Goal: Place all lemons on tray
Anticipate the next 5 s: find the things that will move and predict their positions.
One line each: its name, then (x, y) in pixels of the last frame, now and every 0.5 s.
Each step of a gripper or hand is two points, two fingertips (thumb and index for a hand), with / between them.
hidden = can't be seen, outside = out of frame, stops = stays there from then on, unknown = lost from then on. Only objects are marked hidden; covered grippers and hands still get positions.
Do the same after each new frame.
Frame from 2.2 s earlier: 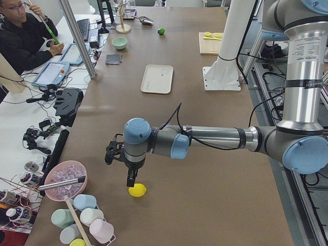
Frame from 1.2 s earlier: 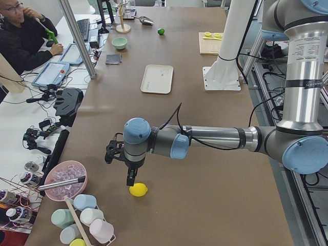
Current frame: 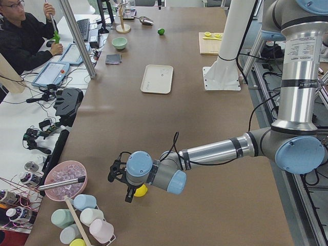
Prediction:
yellow lemon: (138, 190) (138, 190) (138, 190) (138, 188) (137, 185) (137, 182) (132, 170) (125, 150) (122, 128) (122, 110) (126, 101)
hand on the left: (54, 43)/(61, 45) (55, 41)/(60, 43) (55, 39)/(59, 42) (56, 39)/(60, 42) (58, 40)/(62, 43) (60, 41)/(63, 43) (61, 42)/(64, 44) (59, 43)/(62, 45) (58, 44)/(61, 45) (60, 44)/(63, 46) (62, 44)/(66, 46)
hand on the right: (45, 5)/(47, 4) (43, 5)/(45, 4) (41, 4)/(43, 4) (41, 3)/(43, 4) (42, 3)/(45, 3) (43, 3)/(46, 3) (42, 3)/(45, 4) (40, 4)/(41, 5) stops
robot's left gripper: (130, 196)/(136, 178) (132, 199)/(138, 181) (133, 198)/(139, 181) (133, 195)/(139, 179) (135, 196)/(141, 180) (137, 194)/(141, 182) (132, 177)/(136, 166) (124, 157)/(128, 146) (119, 131)/(123, 120) (122, 115)/(125, 106) (125, 106)/(128, 97)
robot's right gripper: (160, 10)/(159, 7) (160, 11)/(159, 7) (160, 11)/(159, 7) (160, 11)/(159, 7) (160, 10)/(159, 7) (159, 10)/(158, 7) (159, 13)/(158, 10) (159, 21)/(156, 17) (160, 25)/(157, 22) (159, 28)/(155, 26) (159, 32)/(155, 29)

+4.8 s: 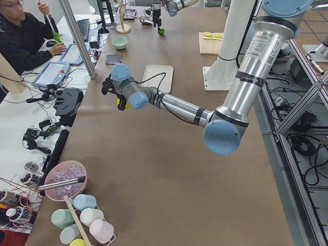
yellow lemon: (124, 103) (129, 97) (135, 91) (140, 86) (146, 84) (152, 81) (154, 81) (154, 82) (155, 83) hidden hidden
green lime: (161, 32) (161, 32) (161, 32) (159, 34) (156, 37) (153, 41) hidden hidden hidden hidden hidden
hand on the right: (39, 4)/(41, 6) (38, 3)/(40, 5) (36, 3)/(38, 5) (37, 4)/(39, 5) (40, 5)/(43, 6) (42, 7)/(46, 7) (44, 8)/(47, 7) stops
robot's left gripper: (124, 109)/(127, 99) (128, 103)/(131, 94) (136, 96)/(138, 87) (140, 92)/(142, 84) (144, 88)/(146, 80) (151, 85)/(152, 78) (155, 88)/(156, 81) (154, 86)/(156, 76) (145, 85)/(147, 74) (140, 87)/(143, 76) (139, 89)/(142, 78)
robot's right gripper: (158, 31)/(155, 28) (160, 33)/(157, 30) (161, 33)/(158, 31) (160, 34)/(158, 32) (156, 34)/(154, 33) (151, 40)/(150, 40) (150, 50)/(149, 49) (153, 60)/(152, 59) (158, 72)/(158, 70) (159, 74)/(158, 72) (157, 66)/(157, 62)

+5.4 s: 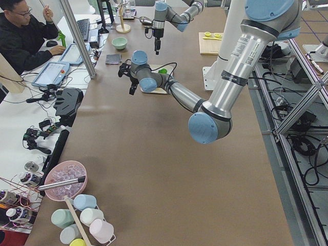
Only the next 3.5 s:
robot's left gripper: (132, 95)/(137, 84) (127, 115)/(132, 104) (121, 146)/(127, 133) (116, 167)/(122, 150) (117, 168)/(122, 150) (127, 167)/(130, 149) (129, 173)/(132, 154) (130, 176)/(132, 157)
robot's right gripper: (155, 54)/(154, 51) (152, 41)/(151, 37) (150, 28)/(148, 23) (157, 12)/(155, 7) (165, 8)/(164, 4) stops

